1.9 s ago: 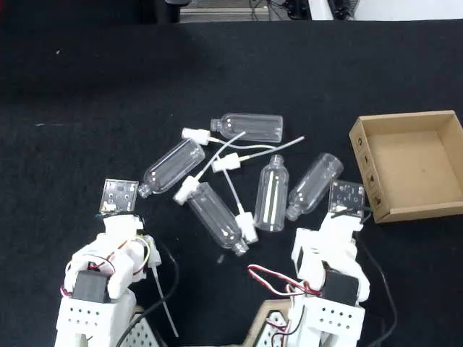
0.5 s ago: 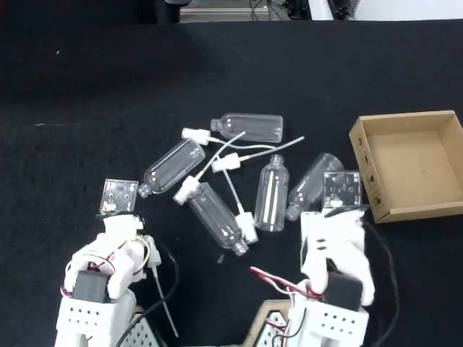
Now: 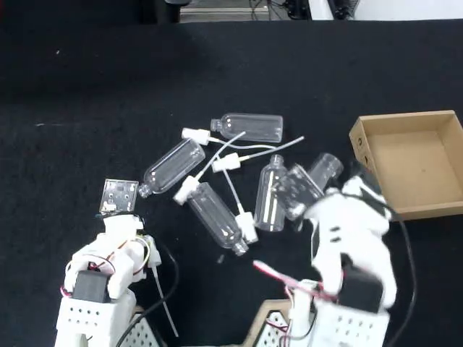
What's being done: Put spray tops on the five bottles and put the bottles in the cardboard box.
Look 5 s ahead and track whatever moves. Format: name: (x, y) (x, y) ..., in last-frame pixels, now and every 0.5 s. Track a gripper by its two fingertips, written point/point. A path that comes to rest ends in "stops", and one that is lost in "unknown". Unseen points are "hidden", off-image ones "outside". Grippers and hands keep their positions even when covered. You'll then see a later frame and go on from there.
clear plastic bottle: (315, 186) (315, 186) (315, 186) (314, 203) (317, 201) (322, 194) (292, 174) (264, 158) (246, 153) stops
clear plastic bottle: (272, 194) (272, 194) (272, 194) (258, 195) stops
white spray top with tube: (159, 280) (159, 280) (159, 280) (159, 280) (159, 280) (159, 280) (159, 280) (159, 280) (159, 280) (159, 280) (149, 286)
left gripper: (127, 233)/(135, 234) (127, 233)/(135, 234) (127, 233)/(135, 234) (127, 233)/(135, 234) (127, 233)/(135, 234) (127, 233)/(135, 234) (128, 231)/(135, 233) (121, 224)/(131, 225) (99, 209)/(123, 204) (132, 244)/(163, 233) (142, 244)/(159, 241)
right gripper: (334, 190)/(358, 163) (318, 200)/(334, 157) (321, 202)/(316, 160) (312, 217)/(319, 182) (311, 213)/(325, 185) (311, 204)/(333, 182) (279, 179)/(306, 160) (249, 159)/(279, 142) (231, 158)/(259, 137) stops

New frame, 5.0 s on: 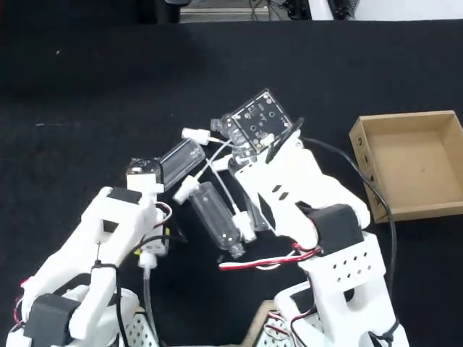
clear plastic bottle: (245, 153) (230, 152) (179, 159) (155, 161) stops
white spray top with tube: (149, 286) (106, 219) (55, 131) (58, 82) (68, 73) (81, 82) (95, 88) (98, 93) (120, 114) (141, 138) (147, 143)
left gripper: (142, 244)/(159, 241) (91, 178)/(109, 172) (26, 94)/(37, 83) (19, 49)/(40, 34) (23, 43)/(55, 27) (37, 50)/(69, 37) (52, 53)/(85, 42) (56, 55)/(90, 46) (85, 72)/(115, 68) (113, 98)/(154, 94) (73, 105)/(120, 98)
right gripper: (230, 158)/(258, 137) (213, 157)/(242, 134) (153, 163)/(181, 134) (127, 164)/(154, 135) (125, 164)/(152, 135) (125, 164)/(152, 135) (125, 164)/(152, 135) (125, 164)/(152, 135) (124, 164)/(152, 135) (128, 164)/(156, 135) (128, 163)/(157, 134)

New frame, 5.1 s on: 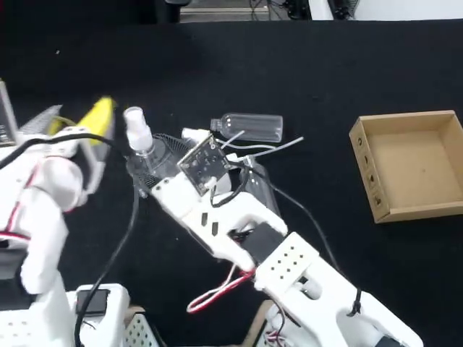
clear plastic bottle: (156, 160) (294, 121) (356, 105) (334, 123) (313, 141) (311, 144) (309, 148) (309, 155) (310, 154) (313, 150) (314, 149)
white spray top with tube: (147, 142) (297, 96) (364, 83) (339, 106) (316, 127) (313, 130) (311, 133) (311, 143) (312, 142) (317, 136) (318, 134)
left gripper: (61, 106)/(109, 98) (71, 135)/(109, 130) (94, 158)/(127, 152) (109, 167)/(140, 162) (110, 169)/(140, 164) (110, 169)/(140, 164) (111, 169)/(140, 163) (111, 169)/(140, 163) (111, 169)/(140, 163) (112, 167)/(147, 163) (112, 164)/(150, 165)
right gripper: (128, 163)/(157, 134) (271, 105)/(313, 99) (338, 83)/(380, 90) (317, 104)/(356, 109) (295, 126)/(332, 126) (294, 128)/(331, 128) (292, 130)/(329, 130) (292, 138)/(329, 138) (292, 140)/(330, 139) (295, 138)/(333, 141) (296, 137)/(333, 141)

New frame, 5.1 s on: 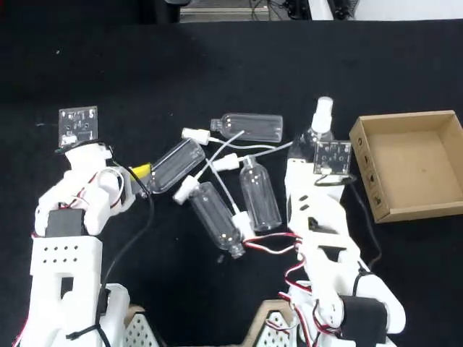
clear plastic bottle: (314, 149) (314, 151) (314, 151) (314, 151) (314, 151) (314, 151) (314, 151) (318, 141) (313, 133) stops
white spray top with tube: (318, 134) (318, 137) (318, 137) (318, 137) (318, 137) (318, 137) (318, 137) (325, 120) (318, 114) (318, 114) hidden
left gripper: (111, 163)/(150, 166) (105, 162)/(148, 163) (105, 162)/(144, 162) (106, 160)/(134, 158) (107, 161)/(149, 160) (108, 166)/(137, 167) (112, 173)/(142, 174) stops
right gripper: (296, 137)/(333, 141) (296, 140)/(333, 142) (296, 140)/(333, 142) (296, 140)/(333, 142) (296, 140)/(333, 142) (296, 140)/(333, 142) (296, 140)/(333, 142) (295, 145)/(338, 147) (302, 133)/(343, 135) (310, 116)/(347, 119) (309, 118)/(344, 121)

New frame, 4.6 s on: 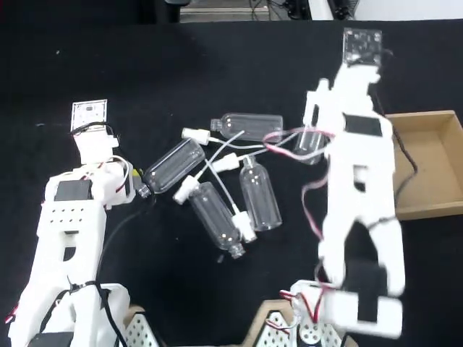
clear plastic bottle: (313, 133) (314, 133) (315, 133) (317, 133) (322, 135) (327, 136) (327, 142) (320, 154) (314, 168) (309, 172) (307, 173)
white spray top with tube: (318, 114) hidden hidden hidden hidden hidden hidden (326, 95) stops
left gripper: (112, 173)/(142, 173) (112, 174)/(142, 173) (112, 174)/(142, 174) (112, 174)/(142, 174) (112, 173)/(142, 172) (112, 173)/(143, 171) (112, 172)/(143, 170) (113, 171)/(144, 170) (121, 166)/(152, 166) (140, 166)/(172, 167) (150, 162)/(180, 163)
right gripper: (312, 113)/(347, 116) (308, 119)/(343, 122) (305, 125)/(338, 128) (303, 130)/(336, 133) (309, 131)/(340, 134) (314, 131)/(344, 135) (313, 133)/(344, 137) (302, 138)/(340, 143) (295, 148)/(336, 155) (290, 153)/(329, 160) (289, 154)/(328, 160)

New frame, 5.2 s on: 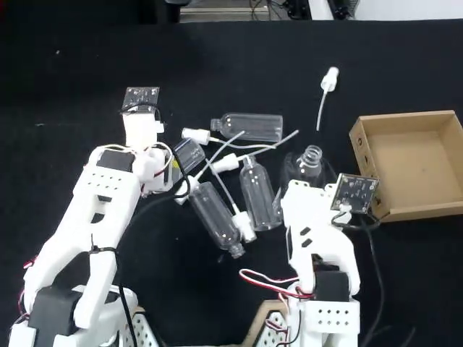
clear plastic bottle: (307, 173) (307, 173) (307, 173) (307, 173) (307, 173) (297, 175) (287, 177) (281, 179) (266, 176) (263, 170) (259, 164)
clear plastic bottle: (216, 219) (216, 219) (219, 218) (224, 213) (212, 210) (209, 208) (206, 207) (197, 200) (186, 194) (183, 193) (180, 192)
clear plastic bottle: (172, 167) (172, 167) (172, 167) hidden (129, 106) (110, 72) (92, 38) (104, 61) (95, 46) stops
white spray top with tube: (205, 170) (205, 170) (205, 170) (205, 168) (202, 171) (174, 172) (146, 172) (137, 197) (122, 212) (120, 209) (119, 206)
white spray top with tube: (234, 205) (234, 205) (235, 204) (242, 201) (244, 202) (240, 202) (237, 203) stops
left gripper: (150, 162)/(180, 163) (135, 166)/(170, 168) (175, 181)/(205, 189) (181, 173)/(220, 179) (178, 186)/(194, 194) (153, 190)/(169, 198) (127, 194)/(145, 202) (113, 216)/(130, 226) (101, 236)/(127, 254) (102, 227)/(128, 243) (103, 218)/(130, 231)
right gripper: (289, 154)/(328, 160) (289, 154)/(328, 160) (289, 154)/(328, 160) (289, 154)/(328, 160) (289, 154)/(328, 160) (278, 158)/(317, 162) (267, 162)/(306, 163) (260, 163)/(300, 163) (243, 161)/(284, 156) (241, 158)/(281, 153) (238, 155)/(279, 150)

